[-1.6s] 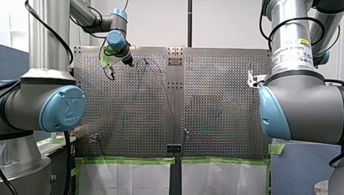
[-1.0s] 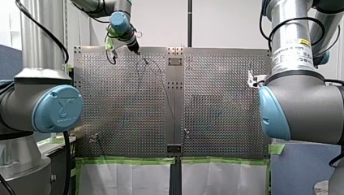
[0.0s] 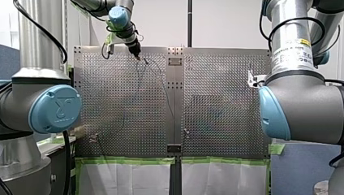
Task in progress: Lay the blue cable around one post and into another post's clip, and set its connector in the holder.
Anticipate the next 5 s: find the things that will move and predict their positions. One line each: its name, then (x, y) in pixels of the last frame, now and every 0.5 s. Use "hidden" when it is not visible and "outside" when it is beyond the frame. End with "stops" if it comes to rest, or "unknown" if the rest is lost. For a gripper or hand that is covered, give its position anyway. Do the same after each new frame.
robot's left gripper: (138, 53) (137, 53) (136, 53) (135, 53) (135, 53) (134, 53) (136, 52) (144, 62) (146, 90) (143, 101) (138, 109)

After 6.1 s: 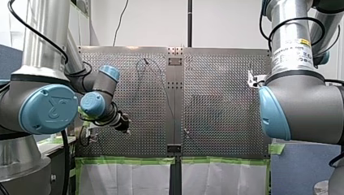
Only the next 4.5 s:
robot's left gripper: (127, 127) (133, 116) (135, 109) (130, 110) stops

